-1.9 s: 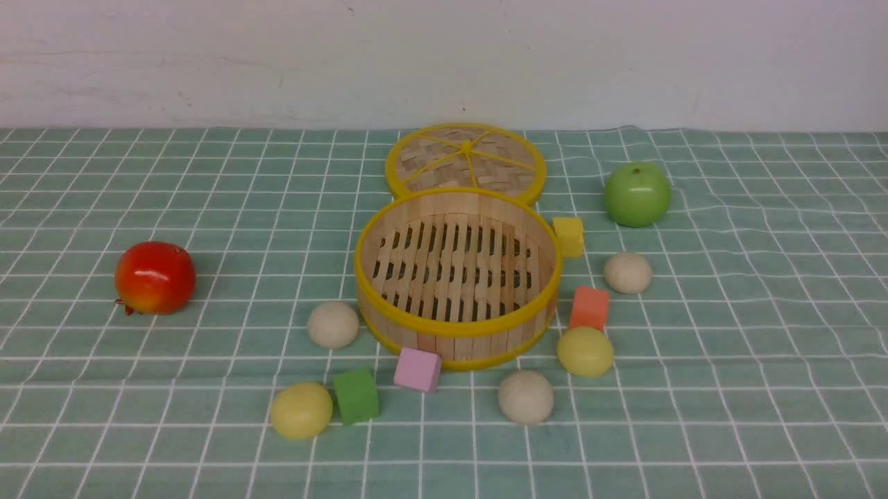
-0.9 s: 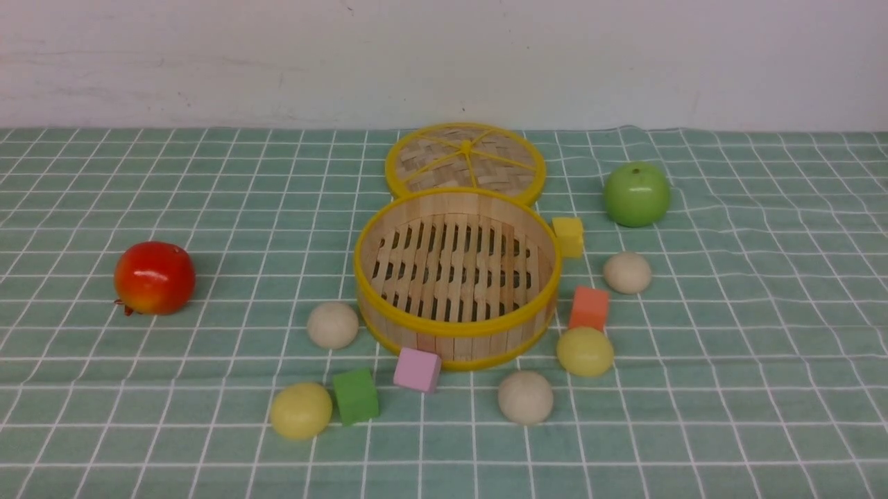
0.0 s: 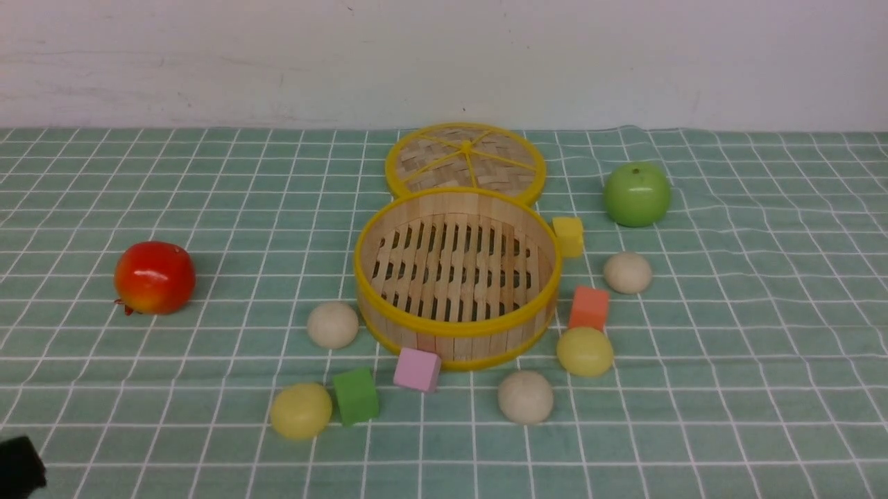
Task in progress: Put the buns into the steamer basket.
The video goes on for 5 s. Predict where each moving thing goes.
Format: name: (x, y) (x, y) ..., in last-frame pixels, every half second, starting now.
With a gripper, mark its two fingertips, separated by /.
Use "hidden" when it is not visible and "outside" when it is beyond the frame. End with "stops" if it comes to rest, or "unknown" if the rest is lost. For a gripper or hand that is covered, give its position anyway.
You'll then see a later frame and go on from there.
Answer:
yellow bun: (301, 410) (301, 410) (301, 410) (301, 410) (300, 413) (326, 389) (370, 346) (414, 304) (424, 298) stops
robot's left gripper: (0, 448)/(0, 448) (171, 401)/(171, 401) (282, 411)/(282, 411) (293, 392)/(319, 395) (296, 365)/(328, 369) (295, 391)/(325, 395) (306, 376)/(306, 376) (445, 248)/(446, 248) (427, 279)/(443, 284) (359, 210)/(406, 218) (331, 299)/(351, 300)

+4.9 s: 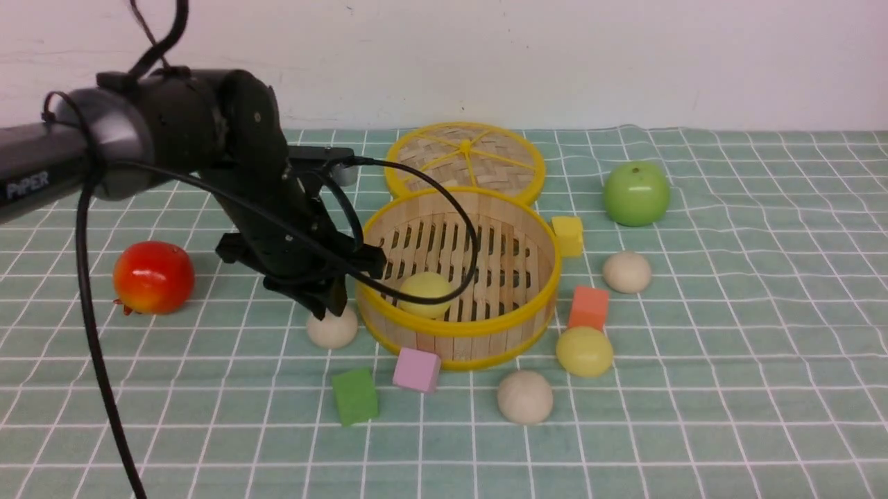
white bun: (333, 324) (333, 324) (333, 324) (329, 328) (372, 285) (399, 258) (401, 256) hidden (401, 256) stops
robot's left gripper: (328, 302)/(344, 303) (322, 289)/(351, 293) (324, 299)/(352, 304) (330, 312)/(331, 312) (404, 186)/(405, 186) (399, 241)/(410, 243) (394, 170)/(424, 175) (438, 268)/(438, 268) (284, 385)/(284, 385) (210, 450)/(210, 450) (216, 477)/(216, 477)

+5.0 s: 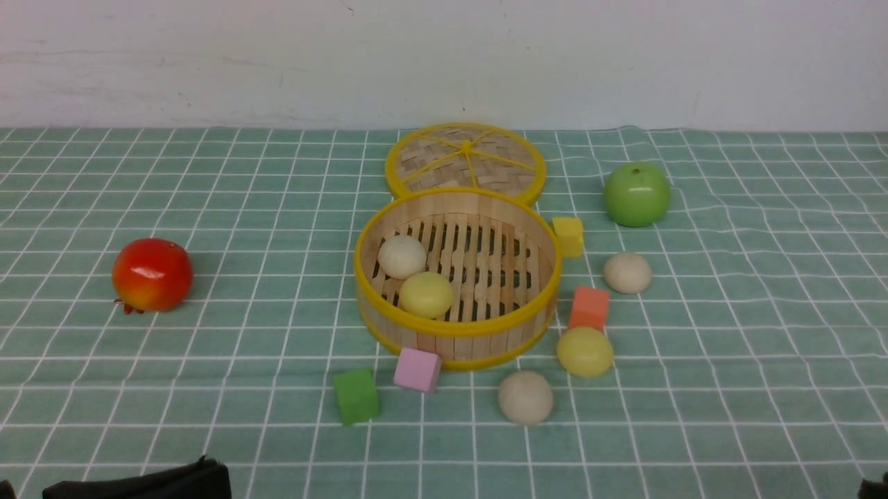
white bun: (526, 396) (526, 396) (526, 396) (526, 397) (522, 388) (503, 337) (488, 297) stops
robot's right gripper: outside (650, 420)/(652, 419) (521, 382)/(541, 372) (507, 387)/(534, 375) (519, 387)/(524, 385) (485, 265)/(487, 264) (477, 292)/(491, 286) (511, 245)/(556, 226) (579, 334)/(615, 323) (559, 334)/(592, 325) (583, 337)/(585, 336)

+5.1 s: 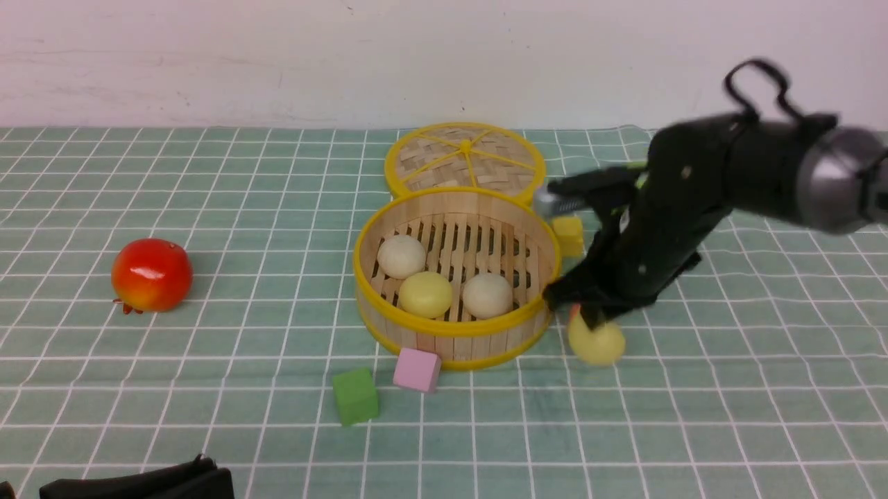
yellow bun: (597, 340) (526, 223) (511, 252) stops
white bun: hidden (627, 272) (627, 272) (627, 272) (627, 272) (627, 272) (629, 264) (630, 256) (480, 198) (459, 240) (457, 238)
robot's right gripper: (585, 314)/(587, 314) (521, 203)/(524, 202) (504, 242)/(512, 239) (516, 176)/(558, 158) (646, 256)/(676, 252) (615, 254)/(643, 252) (619, 260)/(633, 258) (630, 238)/(631, 238) (481, 181)/(483, 181) (446, 229)/(472, 220) (557, 162)/(590, 152)

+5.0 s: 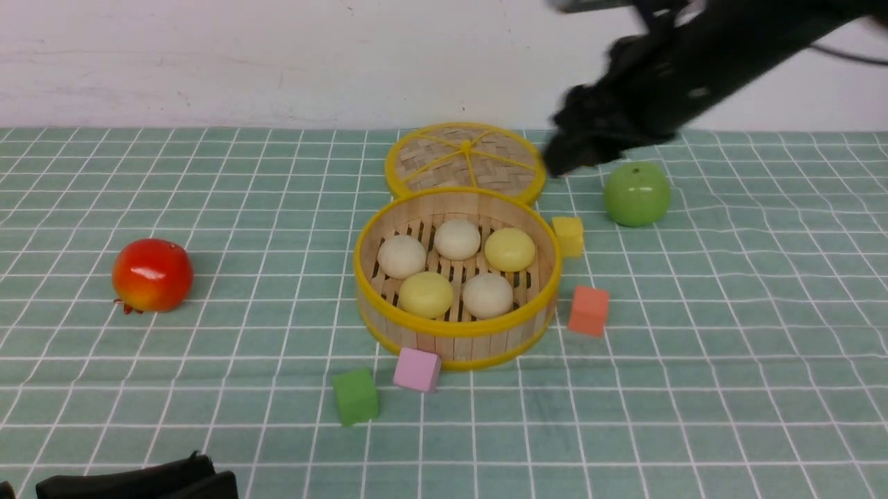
robot's left gripper: (206, 472)/(227, 485) (206, 472)/(227, 485) (206, 472)/(228, 485) (205, 472)/(228, 486) (205, 473)/(229, 487) (204, 472)/(230, 488) (117, 385)/(139, 391) outside outside stops
robot's right gripper: (557, 162)/(590, 152) (772, 200)/(772, 200) outside outside outside stops

